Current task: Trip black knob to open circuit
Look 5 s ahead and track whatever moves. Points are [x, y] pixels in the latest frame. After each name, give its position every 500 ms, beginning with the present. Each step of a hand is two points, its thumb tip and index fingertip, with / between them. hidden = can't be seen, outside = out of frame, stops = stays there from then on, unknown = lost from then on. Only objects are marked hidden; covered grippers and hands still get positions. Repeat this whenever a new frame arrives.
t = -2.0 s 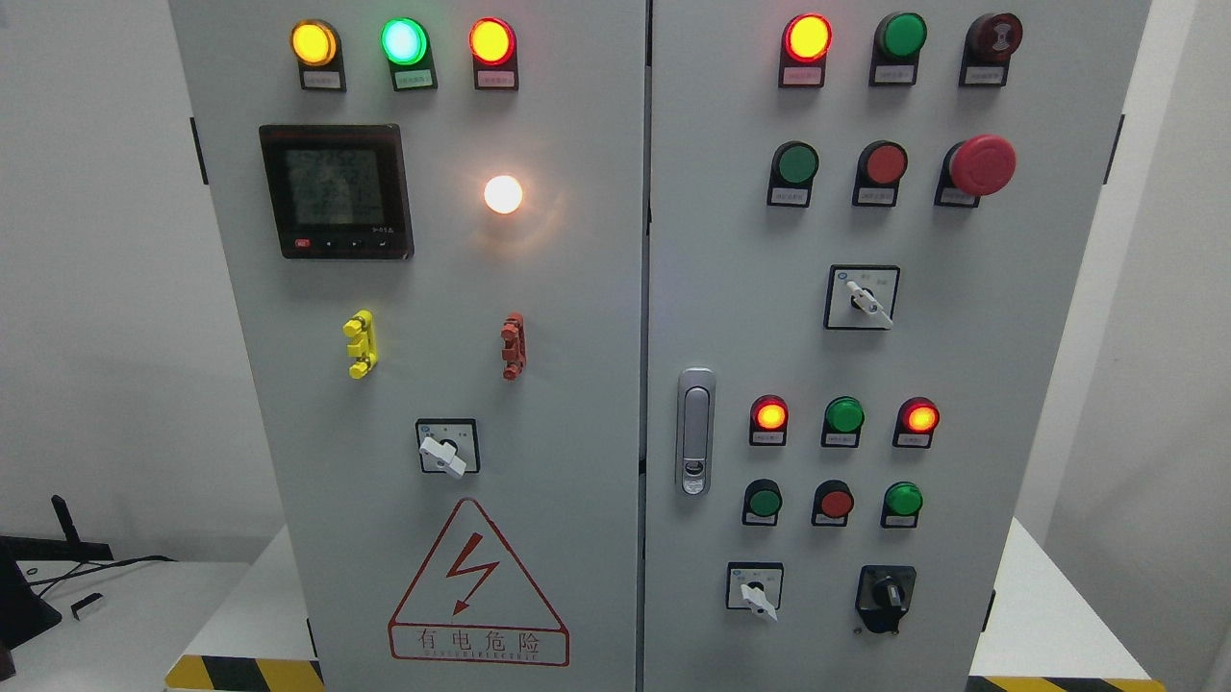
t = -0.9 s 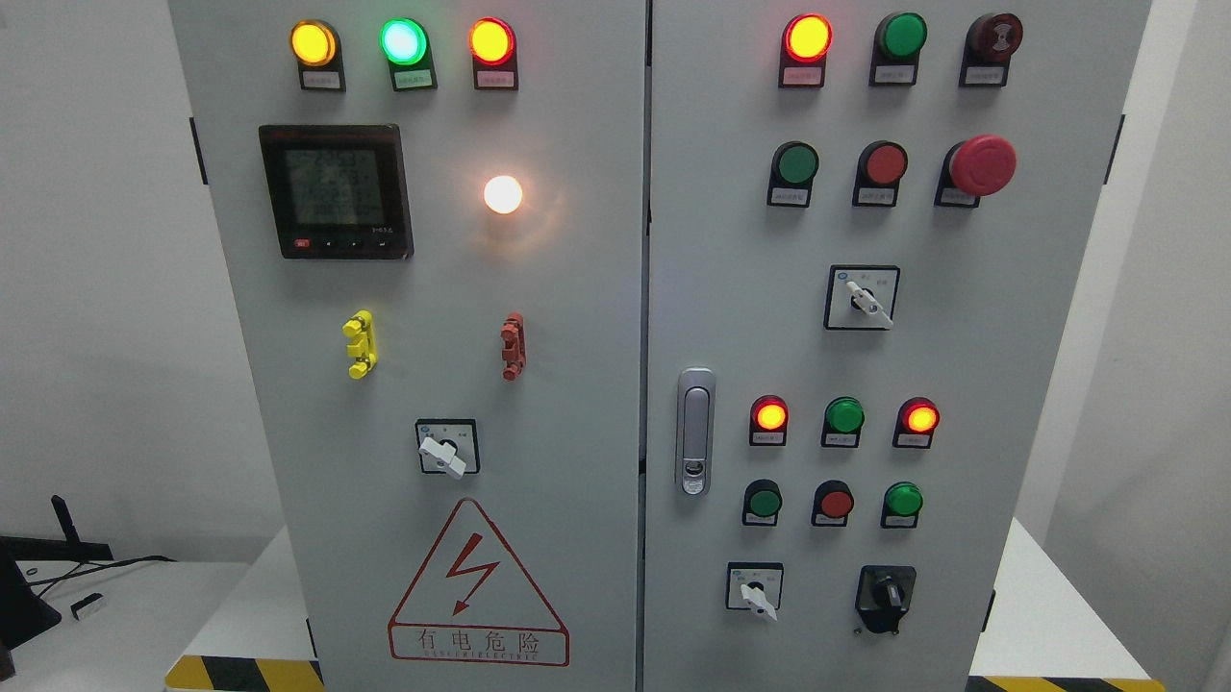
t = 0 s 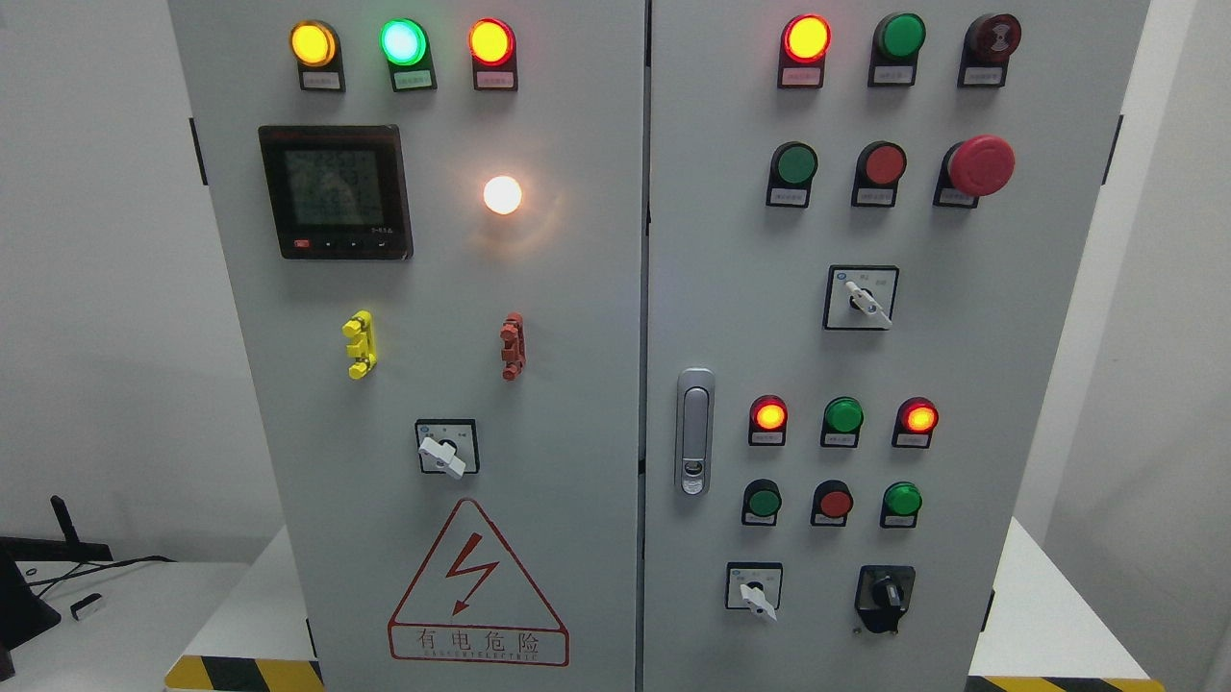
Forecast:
grey robot hand: outside outside outside outside outside outside [925, 690]/[960, 659] [916, 675]/[947, 646] [904, 656]/[931, 629] [895, 641]/[918, 616] [887, 637]/[907, 615]

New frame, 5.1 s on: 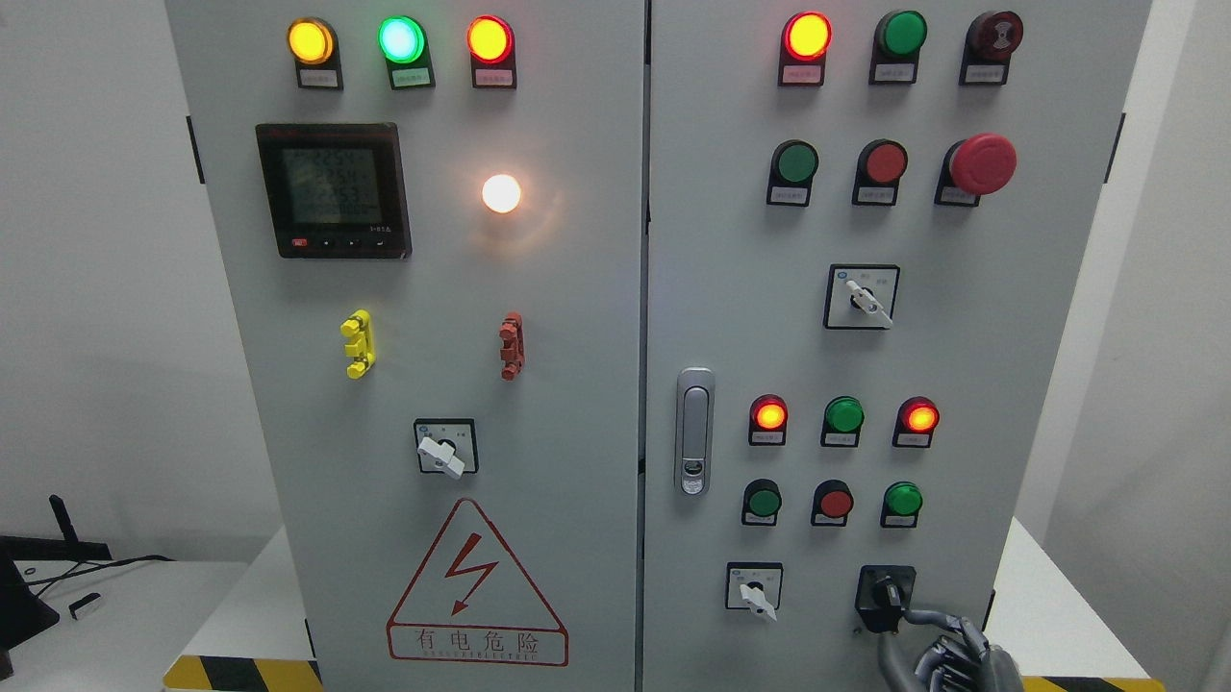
black rotary knob: [887, 600] [886, 600] [884, 600] [882, 600] [880, 599] [873, 598] [866, 597] stops
grey robot hand: [885, 636]/[904, 615] [878, 634]/[898, 614] [871, 630]/[894, 613] [871, 626]/[894, 611] [866, 625]/[891, 609] [860, 625]/[885, 609] [853, 624]/[878, 608] stops

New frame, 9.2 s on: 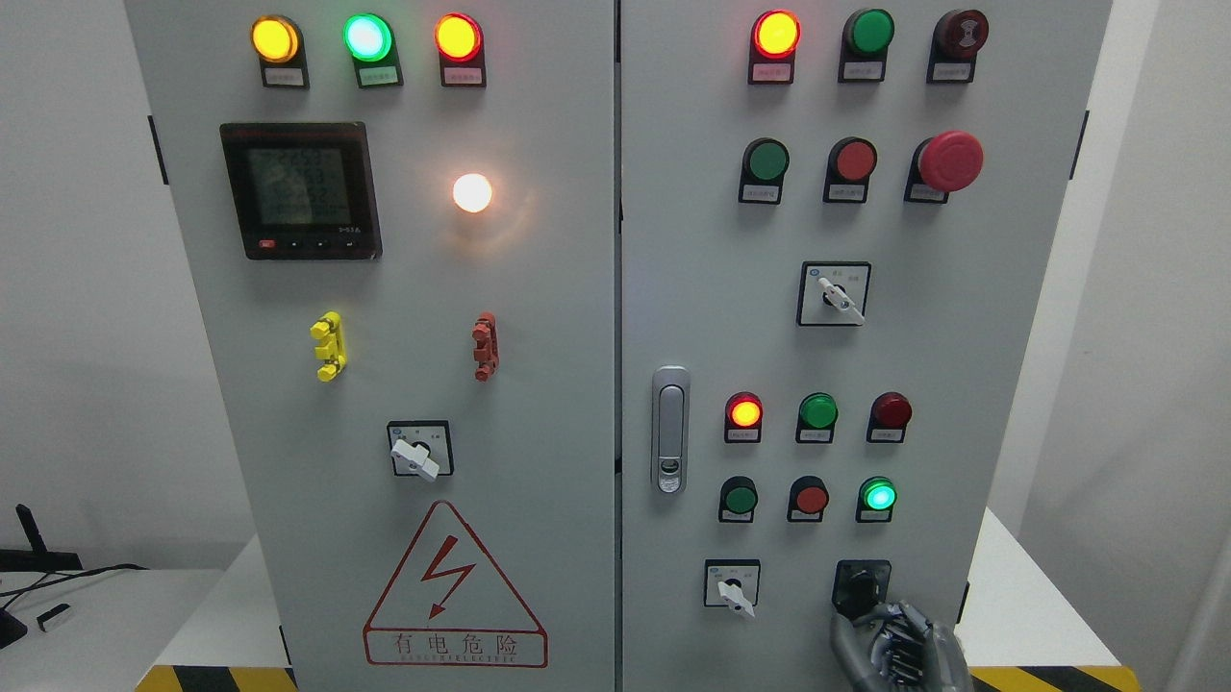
grey robot hand: [837, 615]/[860, 617] [837, 616]/[863, 616] [838, 616]/[866, 616] [839, 617]/[869, 615] [841, 617]/[873, 614] [849, 616]/[879, 609] [857, 614]/[882, 605] [863, 614]/[883, 605] [867, 614]/[883, 605] [873, 616]/[884, 604] [881, 628]/[894, 595]

